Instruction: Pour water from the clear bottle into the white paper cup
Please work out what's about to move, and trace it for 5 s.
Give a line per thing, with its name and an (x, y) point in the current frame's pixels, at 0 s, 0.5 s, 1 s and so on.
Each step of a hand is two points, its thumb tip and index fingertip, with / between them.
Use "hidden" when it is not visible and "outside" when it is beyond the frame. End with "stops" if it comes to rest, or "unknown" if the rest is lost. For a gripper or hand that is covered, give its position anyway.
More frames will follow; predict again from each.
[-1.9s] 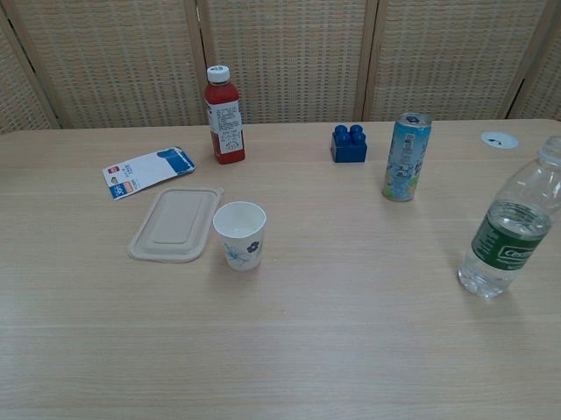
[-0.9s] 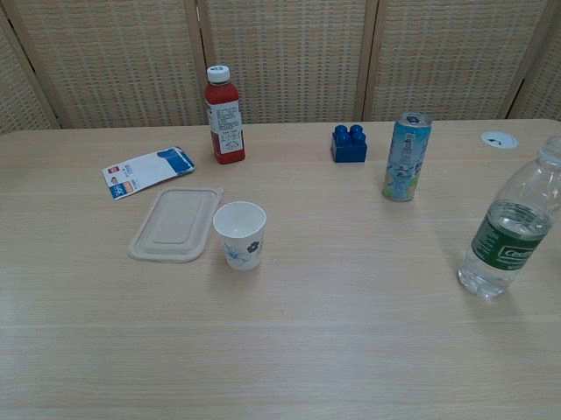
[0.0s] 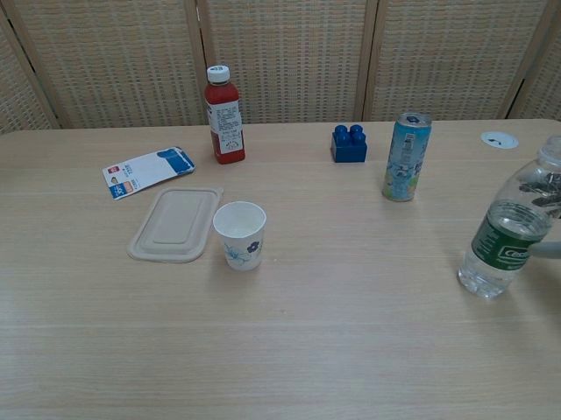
clear water bottle with green label: (515, 222) (511, 221) (503, 217) (500, 198) (462, 181) (395, 176) (342, 172) (329, 175) (325, 171) (326, 166) (329, 163)
five-fingered robot hand: (529, 250)/(521, 178) (494, 240)/(493, 175) (466, 231)/(469, 177) (464, 207)/(464, 186) (430, 206)/(426, 180) (372, 201)/(374, 179) (325, 198)/(329, 176) (319, 202)/(320, 179) (318, 199)/(317, 177) (321, 198)/(317, 175) (324, 196)/(318, 174)

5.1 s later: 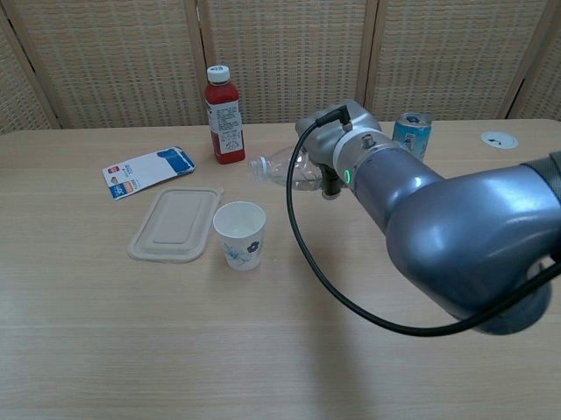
clear water bottle with green label: (330, 163) (336, 159) (336, 156) (337, 155) (332, 157) (373, 141) (408, 150) (383, 184) (379, 200) (380, 204) (394, 207)
five-fingered robot hand: (324, 196)/(318, 173) (331, 192)/(322, 171) (332, 190)/(321, 168) (331, 188)/(323, 166) (318, 184)/(320, 161) (341, 162)/(341, 138) (374, 165)/(375, 146) (351, 199)/(352, 179) (347, 213)/(344, 188) (350, 229)/(352, 154) (385, 237)/(375, 157)

